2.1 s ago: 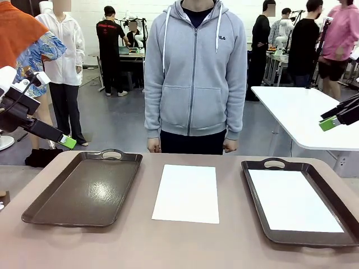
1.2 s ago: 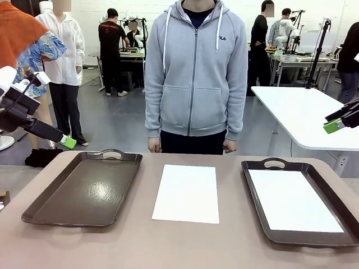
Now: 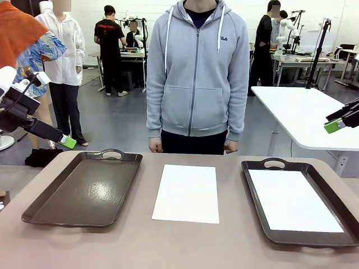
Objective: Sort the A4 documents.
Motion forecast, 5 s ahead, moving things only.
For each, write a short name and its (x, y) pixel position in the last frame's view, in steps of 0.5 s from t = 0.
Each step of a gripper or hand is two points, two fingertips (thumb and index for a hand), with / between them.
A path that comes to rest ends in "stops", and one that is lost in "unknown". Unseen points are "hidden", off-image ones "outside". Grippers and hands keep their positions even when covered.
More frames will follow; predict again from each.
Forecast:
white A4 sheet: (187, 193) (187, 193) (187, 193) (187, 193) (187, 193) (187, 193) (188, 177) (195, 146) (200, 129) (198, 128) (200, 123)
hand on the left: (159, 152)/(155, 152) (159, 152)/(155, 152) (159, 152)/(155, 152) (161, 156)/(156, 157) (165, 168)/(157, 168) (170, 179)/(159, 180) (168, 163)/(160, 164) (172, 136)/(165, 139) (177, 120)/(169, 123) (176, 120)/(168, 123) (175, 116)/(169, 119)
hand on the right: (225, 150)/(228, 152) (225, 150)/(228, 152) (225, 149)/(228, 152) (222, 154)/(226, 157) (215, 167)/(222, 170) (208, 179)/(217, 184) (212, 165)/(217, 170) (221, 140)/(226, 143) (224, 123)/(231, 126) (223, 124)/(230, 127) (217, 123)/(226, 126)

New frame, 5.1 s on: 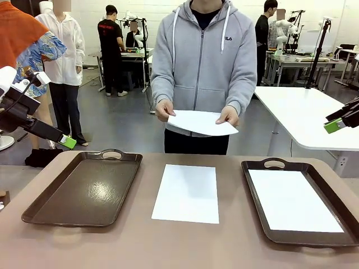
white A4 sheet: (201, 122) (198, 118) (195, 115) (195, 115) (195, 114) (195, 113) (195, 113) (195, 112) (195, 111) (195, 110) (198, 107)
hand on the left: (175, 115)/(169, 118) (172, 112)/(166, 116) (169, 110)/(164, 113) (169, 109)/(164, 113) (169, 109)/(164, 112) (169, 108)/(164, 112) (169, 108)/(164, 112) (170, 107)/(165, 111) (170, 107)/(165, 110) (168, 104)/(164, 108) (123, 120)/(115, 127)
hand on the right: (216, 123)/(225, 126) (214, 120)/(222, 123) (212, 118)/(219, 122) (213, 117)/(219, 122) (213, 116)/(219, 121) (213, 115)/(218, 121) (213, 115)/(217, 120) (213, 115)/(217, 120) (212, 114)/(217, 120) (212, 113)/(216, 118) (217, 110)/(218, 115)

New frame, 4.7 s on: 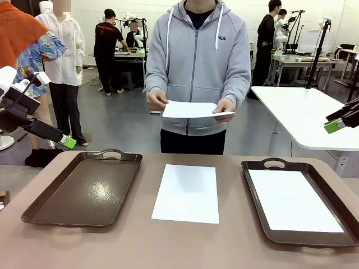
white A4 sheet: (195, 110) (201, 106) (205, 106) (207, 106) (200, 109) (198, 109) (198, 109) (197, 107) stops
hand on the left: (168, 103)/(164, 106) (93, 132)/(81, 141) (104, 132)/(93, 142) (109, 132)/(96, 142) (103, 136)/(91, 148) stops
hand on the right: (213, 112)/(216, 118) (219, 109)/(220, 113) (224, 110)/(225, 114) (225, 110)/(227, 115) (218, 112)/(221, 117) (216, 112)/(220, 118) (215, 111)/(220, 117) (215, 110)/(219, 116) stops
robot's left gripper: (73, 145)/(61, 139) (73, 145)/(61, 139) (73, 145)/(61, 139) (73, 145)/(61, 139) (73, 145)/(61, 139) (73, 145)/(61, 139) (73, 144)/(61, 139) (74, 140)/(57, 140) (97, 115)/(80, 124) (133, 101)/(121, 119) (153, 90)/(144, 110)

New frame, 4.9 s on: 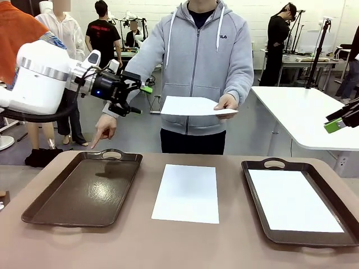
hand on the right: (214, 108)/(218, 115) (213, 108)/(217, 115) (213, 108)/(217, 114) (213, 107)/(217, 114) (213, 107)/(217, 114) (214, 107)/(217, 114) (214, 106)/(218, 114) (214, 105)/(218, 113) (215, 106)/(222, 112) (217, 106)/(226, 112) (222, 110)/(227, 113)
robot's left gripper: (150, 93)/(140, 112) (165, 88)/(158, 110) (172, 88)/(168, 111) (172, 88)/(170, 112) (177, 90)/(176, 110) (179, 98)/(178, 107) (177, 103)/(177, 103) (177, 101)/(177, 101) stops

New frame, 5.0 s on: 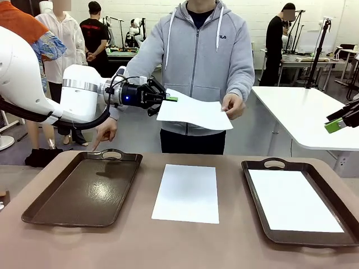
white A4 sheet: (195, 112) (180, 116) (180, 112) (160, 117) (131, 135) (114, 155) (102, 168) (96, 175) (98, 179) (92, 183) (91, 186)
hand on the right: (222, 110)/(227, 113) (217, 141)/(222, 143) (224, 145)/(227, 147) (223, 147)/(225, 150) stops
robot's left gripper: (177, 100)/(177, 100) (177, 100)/(177, 100) (173, 92)/(173, 92) (154, 96)/(154, 96) (127, 110)/(127, 110) (113, 136)/(112, 136) (101, 152)/(101, 152) (93, 154)/(93, 154) (95, 160)/(95, 160) (84, 167)/(84, 167) (83, 172)/(83, 172)

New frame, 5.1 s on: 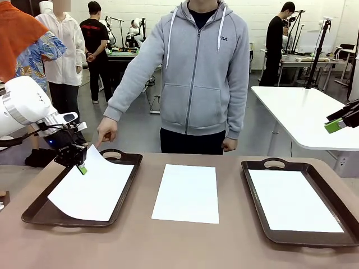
hand on the left: (106, 138)/(95, 150) (106, 138)/(95, 150) (106, 138)/(95, 151) (106, 139)/(94, 152) (107, 139)/(95, 152) (107, 139)/(96, 152) (107, 139)/(96, 151) (107, 138)/(95, 151) (107, 138)/(95, 151) (138, 137)/(133, 141) (150, 142)/(147, 144)
robot's left gripper: (84, 173)/(84, 173) (85, 172)/(80, 174) (90, 171)/(74, 175) (88, 168)/(68, 172) (89, 165)/(69, 170) (89, 165)/(68, 169) (89, 165)/(68, 169) (89, 165)/(68, 169) (74, 147)/(53, 150) (70, 129)/(52, 127) (53, 130)/(42, 125)

